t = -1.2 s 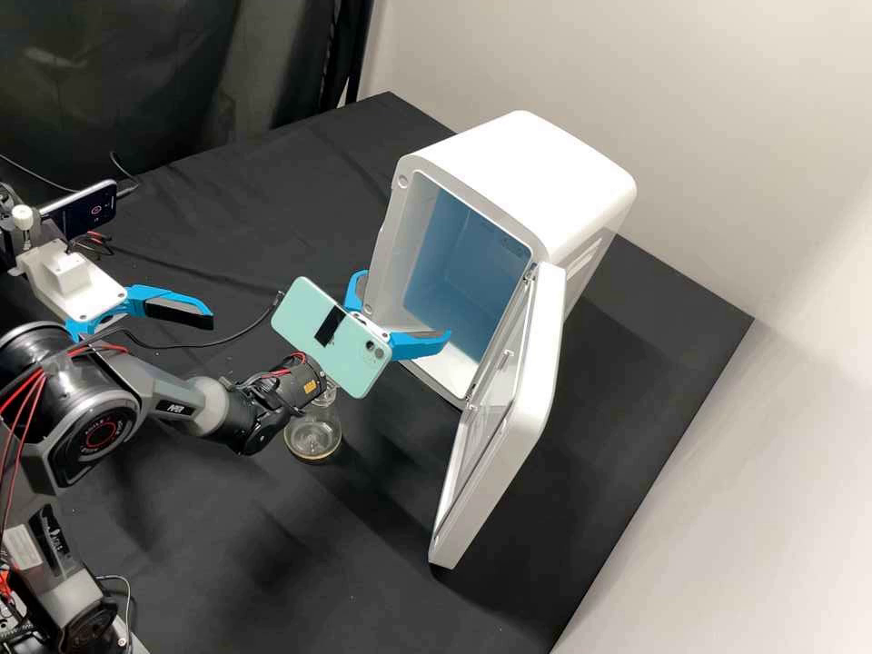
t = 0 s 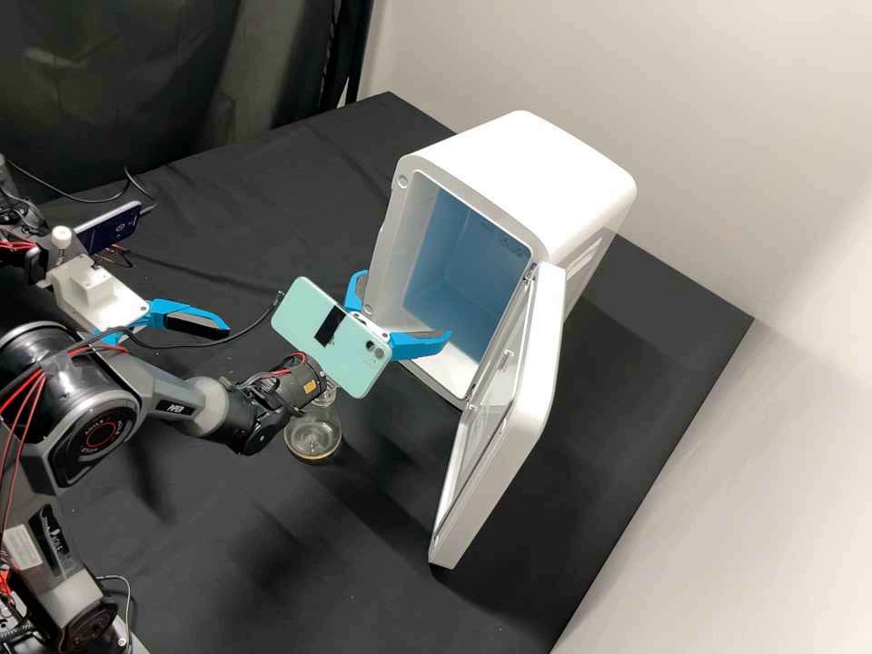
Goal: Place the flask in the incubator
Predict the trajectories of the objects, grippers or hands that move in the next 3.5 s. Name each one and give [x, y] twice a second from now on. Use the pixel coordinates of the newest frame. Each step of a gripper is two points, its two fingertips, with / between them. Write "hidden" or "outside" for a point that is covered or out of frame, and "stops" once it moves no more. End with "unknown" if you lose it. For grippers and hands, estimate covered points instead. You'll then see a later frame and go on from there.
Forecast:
robot's left gripper: [127, 391]/[223, 325] [151, 385]/[232, 322] [172, 346]/[236, 289] [199, 302]/[246, 250] [206, 296]/[254, 245] [211, 288]/[259, 238] [216, 302]/[270, 253] [196, 341]/[266, 293]

